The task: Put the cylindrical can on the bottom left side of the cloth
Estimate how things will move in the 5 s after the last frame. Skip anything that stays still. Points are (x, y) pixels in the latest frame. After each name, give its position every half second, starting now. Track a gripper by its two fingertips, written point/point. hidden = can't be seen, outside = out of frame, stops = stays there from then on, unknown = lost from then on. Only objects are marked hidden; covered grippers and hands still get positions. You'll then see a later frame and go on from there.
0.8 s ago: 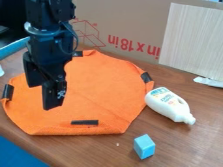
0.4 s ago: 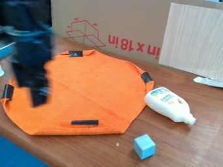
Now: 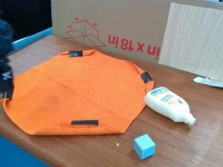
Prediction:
small white cylindrical can: hidden hidden (1, 69) (1, 68) (1, 67) (1, 66) (1, 65) (2, 66) (7, 54) (30, 76) (37, 84)
black robot gripper: (7, 92)/(0, 78) outside outside outside outside (1, 62)/(0, 56) (0, 61)/(0, 56) (1, 62)/(0, 57) (3, 48)/(1, 44) (27, 71)/(23, 65) (34, 81)/(30, 73)

